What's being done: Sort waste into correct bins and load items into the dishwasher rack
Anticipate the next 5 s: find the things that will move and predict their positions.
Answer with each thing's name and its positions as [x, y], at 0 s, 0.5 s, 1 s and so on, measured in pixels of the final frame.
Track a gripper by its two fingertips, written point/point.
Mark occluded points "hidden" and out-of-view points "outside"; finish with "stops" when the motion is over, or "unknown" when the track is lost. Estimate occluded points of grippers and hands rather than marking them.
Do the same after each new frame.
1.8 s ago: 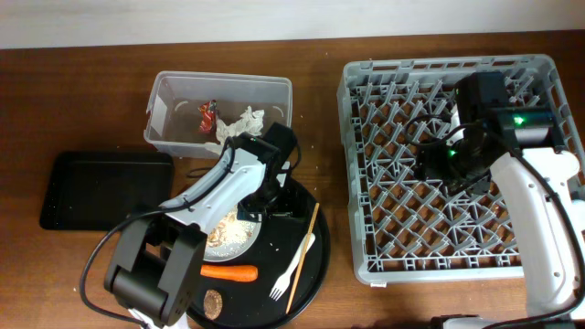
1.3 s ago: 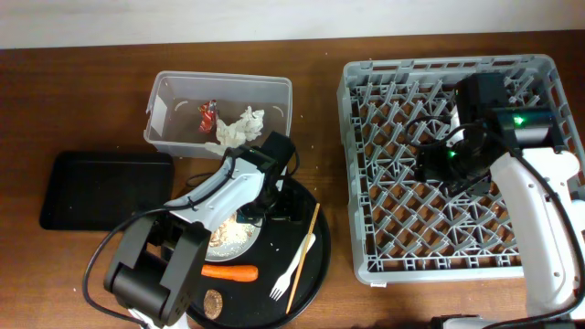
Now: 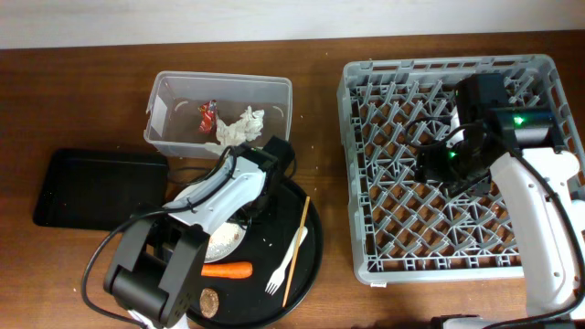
light grey plate: [207, 222] [197, 202] [155, 182] [126, 167] [118, 154] [109, 153] [176, 159] [244, 218] [261, 219] stops
rice and food scraps: [210, 228] [197, 204] [154, 189] [126, 189] [118, 193] [123, 193] [123, 193] [123, 193] [123, 193] hidden hidden
robot's left gripper: [250, 224]/[250, 224] [244, 210]/[244, 210] [197, 174]/[197, 174] [161, 156]/[161, 156] [129, 138]/[129, 138] [110, 140]/[110, 140] [182, 152]/[182, 152] [283, 226]/[283, 227] [237, 209]/[262, 212] [151, 215]/[190, 200] [150, 216]/[190, 200]
robot's right gripper: [418, 176]/[454, 185] [417, 175]/[454, 185] [418, 176]/[454, 185] [418, 177]/[455, 185] [418, 177]/[455, 185] [418, 177]/[455, 186] [418, 177]/[455, 185] [418, 177]/[455, 186] [410, 178]/[447, 184] [292, 209]/[319, 194] [283, 215]/[306, 205]

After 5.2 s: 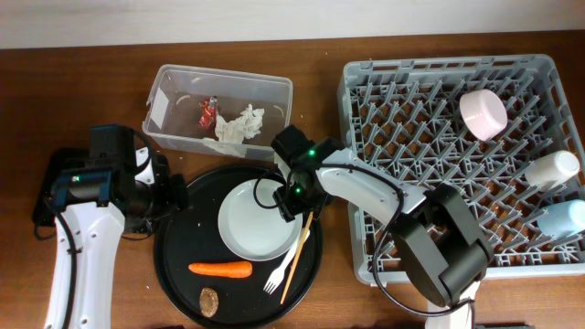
light grey plate: [261, 219] [258, 215] [258, 205] [384, 116] hidden hidden hidden [419, 111] stops
orange carrot: [221, 270] [219, 276] [216, 289] [216, 289] [216, 289] [216, 289] [216, 289] [216, 288] [217, 274] [223, 264] [229, 255]
brown food lump: [208, 302] [208, 303] [208, 306] [208, 306] [208, 306] [208, 306] [208, 306] [208, 305] [208, 292] [207, 285] [206, 283]
round black tray: [239, 246] [239, 246] [239, 246] [239, 246] [239, 246] [239, 246] [239, 246] [240, 245] [245, 239] [248, 235] [248, 234]
robot's left gripper: [150, 216]/[190, 200] [151, 216]/[190, 200] [151, 217]/[190, 201] [149, 217]/[191, 200] [149, 217]/[191, 201] [149, 217]/[191, 201] [149, 218]/[192, 200] [180, 265]/[220, 238] [198, 281]/[233, 255] [209, 254]/[226, 242] [222, 253]/[232, 248]
robot's right gripper: [282, 216]/[306, 206] [285, 222]/[295, 218] [298, 185]/[299, 185] [516, 115]/[516, 115] [490, 122]/[491, 122] [409, 135]/[426, 136] [400, 151]/[443, 154] [348, 188]/[384, 180] stops

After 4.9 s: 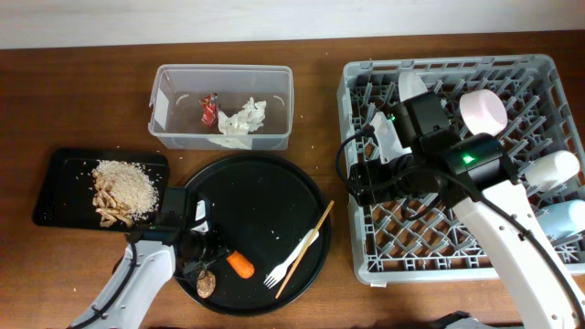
orange carrot: [229, 257] [216, 230] [160, 200] [85, 207] [87, 215] stops
brown food lump: [206, 283] [206, 283] [206, 283] [206, 283] [206, 283] [206, 283] [210, 281] hidden hidden hidden [87, 194]
robot's left gripper: [221, 255]/[235, 247] [223, 245]/[230, 241] [118, 182]/[125, 176] [79, 209]/[85, 201] [130, 200]/[154, 176] [195, 299]/[232, 286] [205, 290]/[222, 283] [213, 230]/[224, 226] [76, 180]/[84, 171] [79, 194]/[91, 180] [159, 182]/[174, 172]

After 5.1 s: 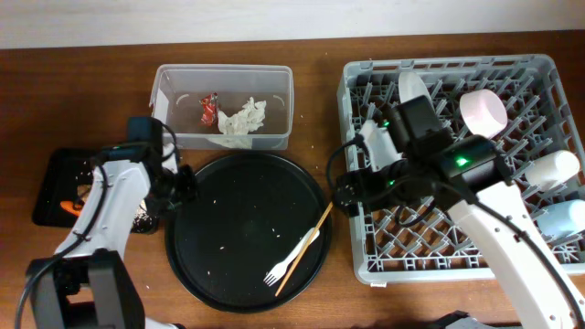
wooden chopstick: [305, 248] [305, 248] [305, 246] [303, 237] [304, 234] [338, 218] [371, 202] [368, 207] [365, 212] stops
white plastic fork: [292, 257] [292, 257] [293, 259] [297, 256] [297, 251] [298, 251] [298, 251] [298, 251] [298, 251] [298, 251] [344, 222]
robot's left gripper: [179, 199]/[196, 191] [171, 220]/[195, 213] stops
robot's right gripper: [336, 199]/[377, 190] [286, 242]/[312, 244] [294, 239]/[315, 241] [300, 229]/[305, 229] [302, 229]/[307, 229] [307, 212]/[308, 212] [370, 193]/[370, 193] [355, 192]/[369, 191] [291, 248]/[312, 248] [297, 253]/[301, 253] [348, 204]/[349, 204]

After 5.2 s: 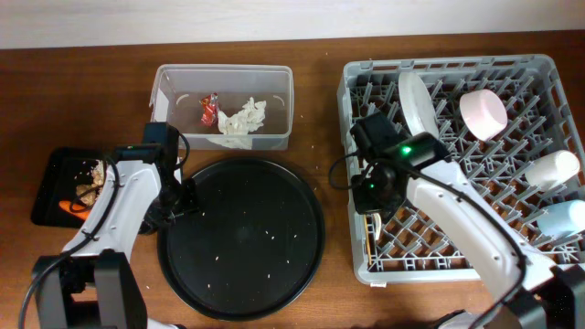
wooden chopstick: [365, 213] [365, 213] [356, 204] [351, 199] stops
white plastic fork: [375, 203] [373, 214] [366, 208] [361, 204] stops
robot's left gripper: [171, 221]/[196, 214] [170, 221]/[196, 214] [164, 210]/[211, 201] [140, 227]/[194, 222] [139, 228]/[193, 223] [139, 228]/[193, 223] [140, 228]/[193, 223] [140, 228]/[193, 223] [146, 225]/[196, 221] [149, 208]/[200, 209] [149, 208]/[200, 209]
robot's right gripper: [372, 203]/[372, 203] [365, 209]/[378, 208] [395, 161]/[441, 167] [420, 212]/[471, 213] [420, 212]/[471, 214] [427, 212]/[479, 211] [406, 202]/[454, 196] stops

